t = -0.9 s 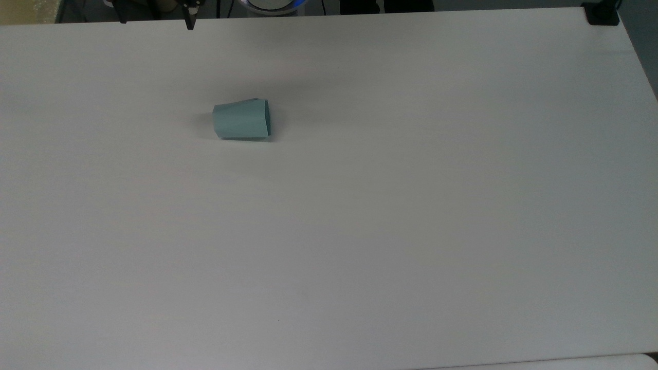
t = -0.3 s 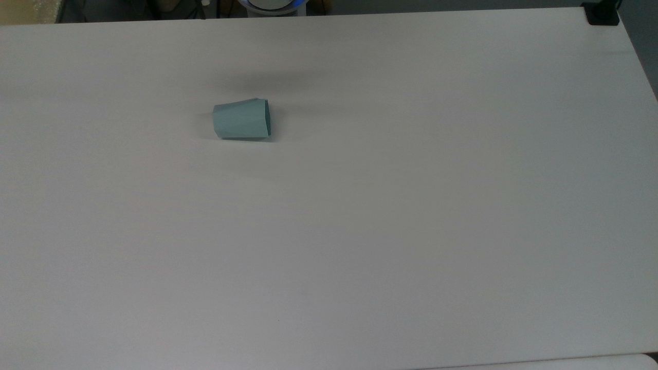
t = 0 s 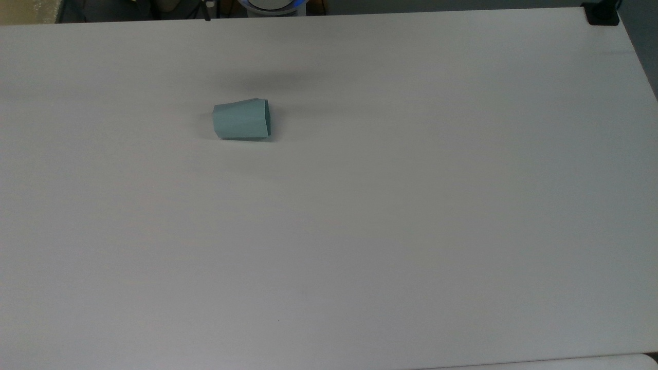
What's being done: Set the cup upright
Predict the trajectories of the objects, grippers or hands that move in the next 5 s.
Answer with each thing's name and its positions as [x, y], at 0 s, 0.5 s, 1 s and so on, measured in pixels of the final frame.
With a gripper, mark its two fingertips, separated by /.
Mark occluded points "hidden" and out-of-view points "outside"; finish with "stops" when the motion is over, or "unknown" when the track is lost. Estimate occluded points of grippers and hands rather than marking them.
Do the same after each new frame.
black robot gripper: [136, 1]/[208, 20] [196, 15]/[260, 31] [268, 36]/[315, 58] [296, 70]/[327, 93] [284, 94]/[310, 116] [264, 101]/[289, 123] [248, 103]/[271, 125] [237, 105]/[258, 125] [233, 110]/[247, 122] [232, 113]/[239, 119] [233, 116]/[237, 120]

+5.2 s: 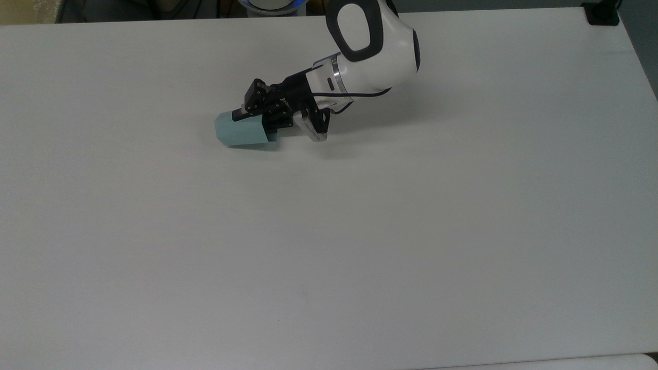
teal hexagonal cup: [246, 126] [249, 121] [252, 101] [248, 97] [237, 116] [237, 125] stops
black robot gripper: [233, 117]/[237, 121] [232, 112]/[237, 115] [229, 96]/[234, 97] [226, 94]/[231, 94] [216, 112]/[221, 113] [217, 121]/[222, 122] [216, 125]/[221, 126] [216, 127]/[223, 128] [206, 126]/[230, 130] [184, 98]/[235, 112] [155, 58]/[215, 72]

